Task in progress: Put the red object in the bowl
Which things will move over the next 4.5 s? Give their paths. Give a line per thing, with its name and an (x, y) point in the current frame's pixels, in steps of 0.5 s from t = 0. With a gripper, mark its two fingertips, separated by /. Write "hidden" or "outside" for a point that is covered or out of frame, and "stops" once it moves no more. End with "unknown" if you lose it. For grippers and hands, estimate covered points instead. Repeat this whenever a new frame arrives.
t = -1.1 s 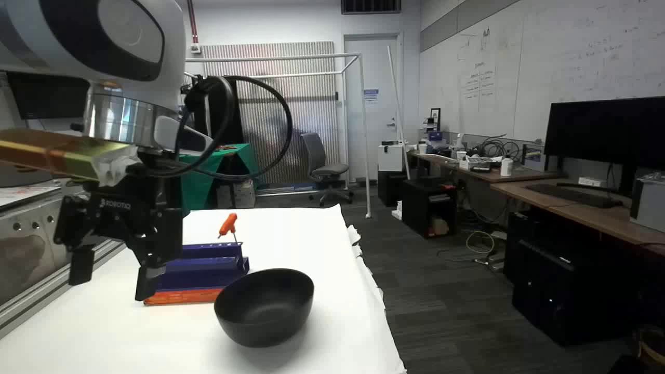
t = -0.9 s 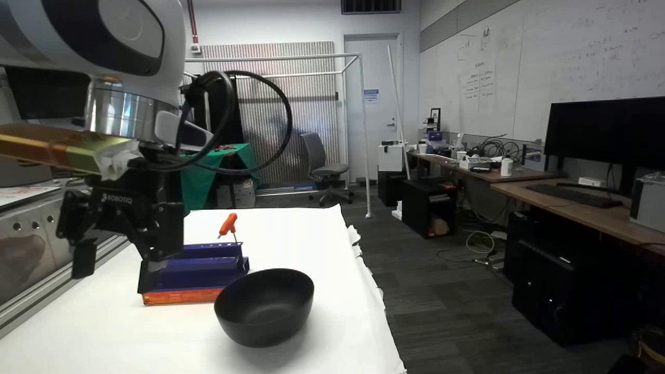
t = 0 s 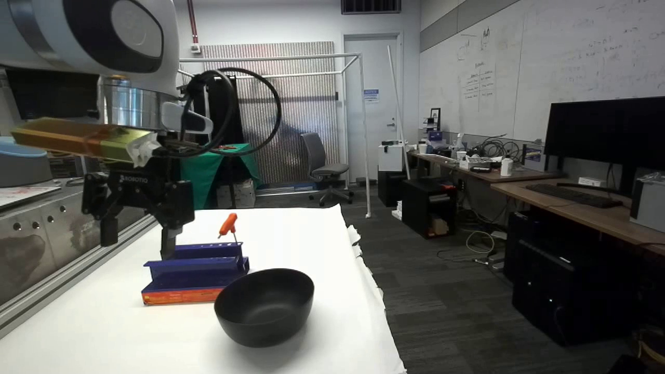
red T-handle hex key: (231, 235) (231, 235) (231, 235) (230, 235) (229, 236) (227, 229) (217, 195) (223, 205) (234, 264) (246, 288)
gripper: (166, 254)/(111, 247) (211, 214)/(170, 215) (243, 212)/(209, 213) (248, 228)/(214, 227) (241, 233)/(219, 233) (233, 233)/(225, 233) (222, 193)/(213, 194) (226, 191)/(218, 194) (239, 262)/(232, 266) (243, 256)/(222, 259)

